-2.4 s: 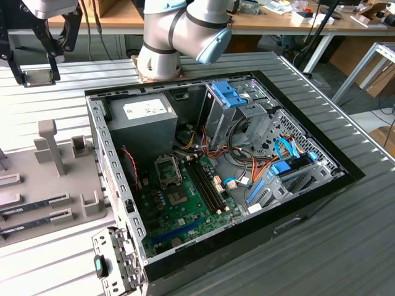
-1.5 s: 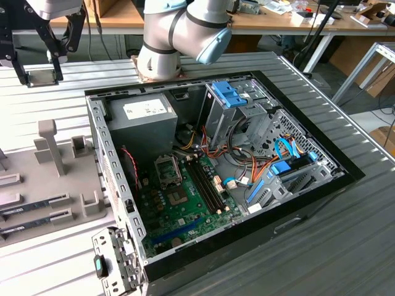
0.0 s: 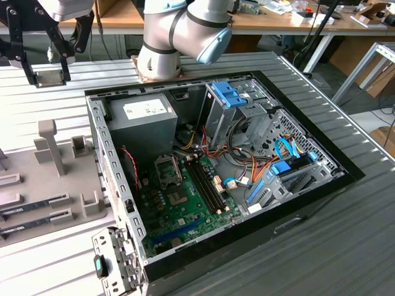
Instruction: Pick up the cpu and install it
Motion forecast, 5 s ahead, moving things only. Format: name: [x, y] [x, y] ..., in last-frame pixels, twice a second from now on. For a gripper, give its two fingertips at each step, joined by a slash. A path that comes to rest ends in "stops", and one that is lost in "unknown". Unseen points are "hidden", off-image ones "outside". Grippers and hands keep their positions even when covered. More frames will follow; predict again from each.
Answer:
square silver CPU: [50, 78] [53, 78] [56, 78] [58, 79] [61, 79] [63, 79] [65, 79] [67, 79] [70, 79] [71, 80] [74, 80]
gripper: [65, 76]/[35, 79] [67, 77]/[38, 80] [70, 77]/[41, 80] [72, 77]/[44, 80] [75, 77]/[47, 80] [77, 77]/[49, 80] [79, 78]/[51, 80] [81, 78]/[53, 81] [83, 78]/[55, 81] [85, 78]/[58, 81] [87, 78]/[59, 81]

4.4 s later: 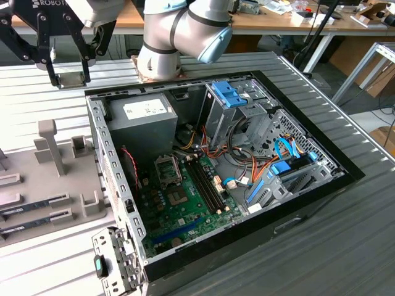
square silver CPU: [71, 80] [73, 80] [75, 80] [77, 80] [80, 80] [83, 80] [85, 80] [88, 80] [91, 81] [93, 81] [96, 82]
gripper: [85, 78]/[57, 81] [87, 78]/[59, 81] [88, 78]/[61, 81] [90, 78]/[63, 81] [94, 79]/[67, 81] [96, 79]/[70, 82] [98, 79]/[72, 82] [101, 79]/[75, 82] [103, 80]/[78, 83] [106, 80]/[80, 83] [108, 80]/[83, 83]

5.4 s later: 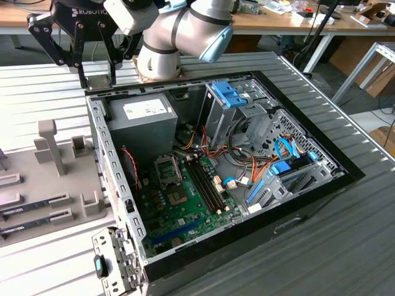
square silver CPU: [99, 82] [101, 82] [103, 83] [105, 83] [108, 83] [110, 83] [112, 83] [115, 84] [118, 84] [121, 84] [124, 85]
gripper: [110, 80]/[85, 83] [113, 81]/[88, 84] [115, 81]/[90, 84] [117, 81]/[92, 84] [119, 82]/[95, 84] [121, 82]/[97, 85] [123, 82]/[99, 85] [126, 82]/[102, 85] [129, 83]/[106, 85] [132, 83]/[109, 86] [134, 83]/[111, 86]

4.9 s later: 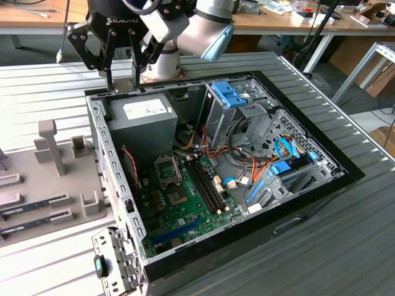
square silver CPU: [123, 84] [126, 85] [128, 85] [130, 86] [133, 86] [134, 87] [136, 88] [138, 89] [141, 90] [143, 91] [145, 92]
gripper: [134, 83]/[111, 86] [136, 83]/[113, 86] [138, 84]/[116, 87] [141, 84]/[119, 87] [143, 84]/[121, 87] [145, 85]/[123, 88] [147, 86]/[125, 89] [148, 88]/[126, 91] [149, 89]/[128, 92] [151, 91]/[130, 93] [154, 91]/[133, 94]

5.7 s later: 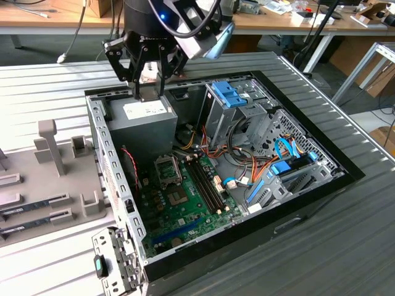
square silver CPU: [149, 94] [151, 94] [154, 95] [157, 96] [159, 96] [161, 96] [163, 97] [164, 97] [166, 97] [169, 97] [171, 98]
gripper: [158, 92]/[138, 95] [161, 93]/[141, 96] [163, 93]/[143, 96] [166, 94]/[146, 97] [167, 94]/[148, 97] [169, 95]/[150, 97] [171, 95]/[152, 98] [173, 95]/[154, 98] [175, 96]/[156, 98] [177, 96]/[158, 99] [179, 96]/[160, 99]

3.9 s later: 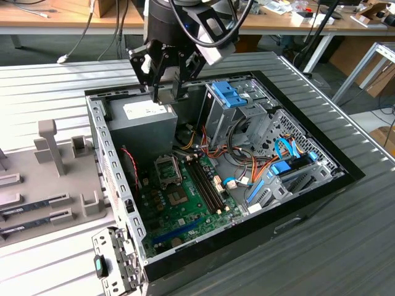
square silver CPU: [166, 97] [168, 97] [170, 98] [172, 98] [173, 99] [176, 99] [178, 101] [179, 102] [180, 105] [182, 108] [183, 111]
gripper: [174, 96]/[155, 98] [177, 96]/[158, 99] [178, 96]/[160, 99] [180, 97]/[162, 99] [182, 97]/[163, 100] [183, 97]/[165, 100] [185, 98]/[167, 100] [185, 99]/[168, 102] [187, 103]/[169, 106] [189, 106]/[171, 110] [190, 108]/[172, 111]

